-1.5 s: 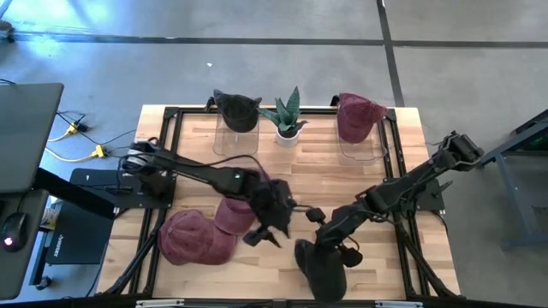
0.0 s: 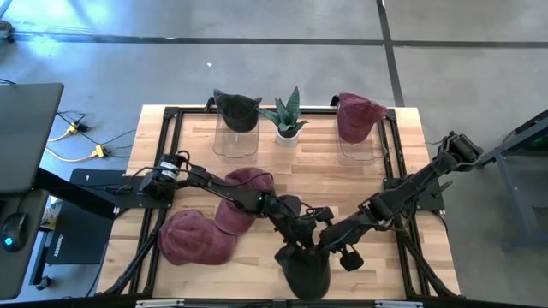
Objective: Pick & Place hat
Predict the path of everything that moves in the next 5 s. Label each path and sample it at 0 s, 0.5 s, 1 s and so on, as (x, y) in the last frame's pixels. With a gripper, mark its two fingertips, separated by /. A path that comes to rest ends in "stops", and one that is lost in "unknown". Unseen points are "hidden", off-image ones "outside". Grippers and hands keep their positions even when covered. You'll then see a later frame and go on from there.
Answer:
black baseball cap: (305, 271) (304, 268) (302, 265) (302, 261) (301, 264) (302, 265) (300, 250) (294, 226) (272, 169) (246, 131) (235, 130)
robot's left gripper: (319, 251)/(314, 261) (315, 244)/(311, 253) (316, 252)/(309, 260) (317, 251)/(311, 260) (314, 258)/(309, 263) (307, 264)/(302, 266) (305, 262)/(303, 263) (299, 234)/(298, 234) (286, 172)/(286, 172) (255, 116)/(255, 116) (244, 108)/(244, 109)
robot's right gripper: (317, 252)/(317, 252) (321, 259)/(320, 258) (320, 256)/(320, 255) (317, 245)/(317, 244) (320, 248)/(319, 244) (326, 255)/(321, 245) (332, 253)/(328, 243) (332, 252)/(328, 242) stops

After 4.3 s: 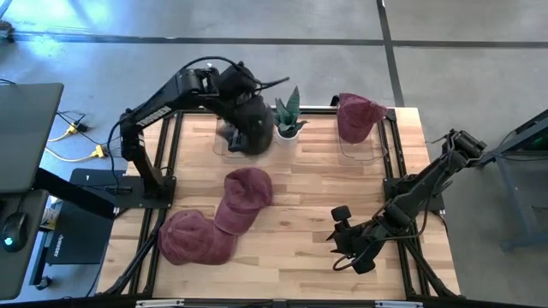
black baseball cap: (252, 128) (236, 135) (234, 122) (237, 125) (235, 120) stops
robot's left gripper: (263, 133)/(263, 133) (248, 113)/(248, 114) (245, 103)/(245, 104) (248, 105)/(248, 105) (246, 111)/(246, 111) (244, 104)/(244, 104) (241, 98)/(241, 99) (245, 97)/(240, 108) (238, 100)/(236, 115) (220, 126)/(223, 137) (215, 184)/(218, 194)

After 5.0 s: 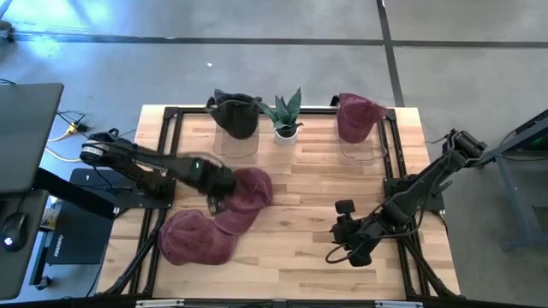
maroon baseball cap: (243, 200) (268, 207) (297, 221) (298, 220) (299, 219) (301, 218) (303, 227) (306, 238) (308, 248) (307, 254) (302, 254)
robot's left gripper: (215, 184)/(218, 194) (246, 213)/(249, 222) (284, 229)/(283, 240) (281, 226)/(280, 236) (282, 224)/(281, 234) (284, 199)/(284, 210) (296, 200)/(292, 214) (307, 206)/(302, 222) (300, 239)/(296, 244) (292, 249)/(292, 249) (292, 248)/(292, 248)
robot's right gripper: (333, 243)/(331, 234) (337, 249)/(336, 240) (329, 238)/(331, 229) (313, 212)/(319, 201) (315, 203)/(316, 202) (317, 205)/(317, 205) (321, 224)/(321, 224) (319, 227)/(319, 227) (323, 233)/(322, 232) (328, 241)/(326, 238) (327, 237)/(323, 223)

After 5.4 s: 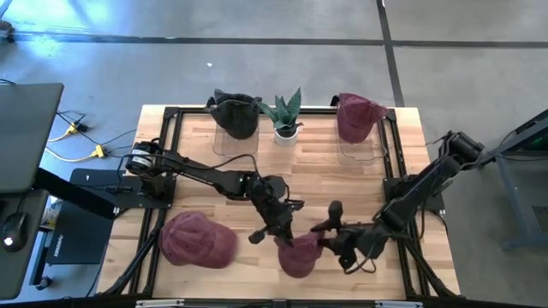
maroon baseball cap: (299, 253) (304, 261) (310, 270) (310, 266) (311, 258) (312, 257) (309, 260) (308, 261) (307, 261) (306, 262) (311, 257)
robot's left gripper: (293, 247)/(293, 247) (288, 251)/(286, 253) (310, 240)/(297, 252) (309, 253)/(298, 264) (309, 259)/(297, 267) (310, 254)/(302, 263) (300, 261)/(300, 261) (301, 262)/(300, 262) (295, 264)/(295, 264) (303, 256)/(303, 256) (303, 255)/(303, 255)
robot's right gripper: (315, 242)/(313, 231) (321, 265)/(320, 263) (324, 263)/(323, 262) (321, 253)/(321, 253) (323, 243)/(323, 243) (323, 242)/(322, 241) (332, 264)/(327, 254) (337, 275)/(326, 262) (345, 277)/(332, 265) (341, 271)/(329, 261) (332, 264)/(322, 253)

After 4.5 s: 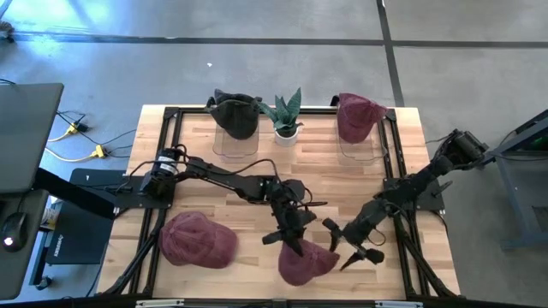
maroon baseball cap: (306, 262) (311, 257) (315, 253) (313, 255) (313, 258) (313, 260) (313, 260) (314, 258) (315, 253) (339, 202) (353, 166)
robot's left gripper: (303, 256)/(303, 256) (303, 255)/(303, 255) (309, 252)/(309, 252) (303, 256)/(294, 260) (291, 263)/(283, 264) (294, 260)/(293, 261) (299, 256)/(299, 256) (302, 254)/(302, 254) (309, 232)/(306, 234) (300, 189)/(297, 191) (267, 171)/(264, 176)
robot's right gripper: (341, 271)/(329, 261) (332, 264)/(322, 253) (333, 264)/(326, 257) (330, 261)/(328, 260) (334, 265)/(333, 264) (333, 263)/(326, 257) (323, 260)/(316, 248) (327, 264)/(320, 252) (326, 257)/(325, 255) (344, 217)/(343, 216) (356, 146)/(356, 144)

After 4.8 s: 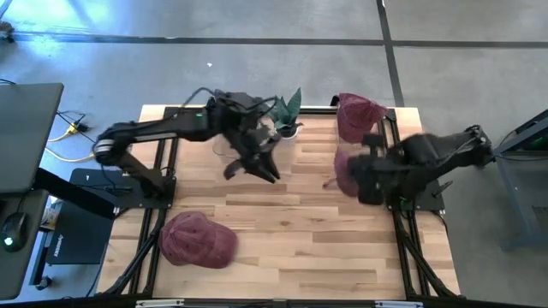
maroon baseball cap: (353, 172) (354, 158) (356, 143) (357, 130) (355, 121) stops
robot's left gripper: (280, 179)/(276, 182) (264, 184)/(262, 189) (270, 197)/(268, 202) stops
robot's right gripper: (353, 171)/(353, 169) (367, 121)/(367, 119) (357, 128)/(357, 127) (358, 116)/(357, 114) (361, 110)/(362, 104) (358, 123)/(361, 114) (349, 123)/(349, 122) (349, 126)/(349, 125) (361, 106)/(366, 100) (338, 120)/(342, 114) (307, 193)/(306, 189)

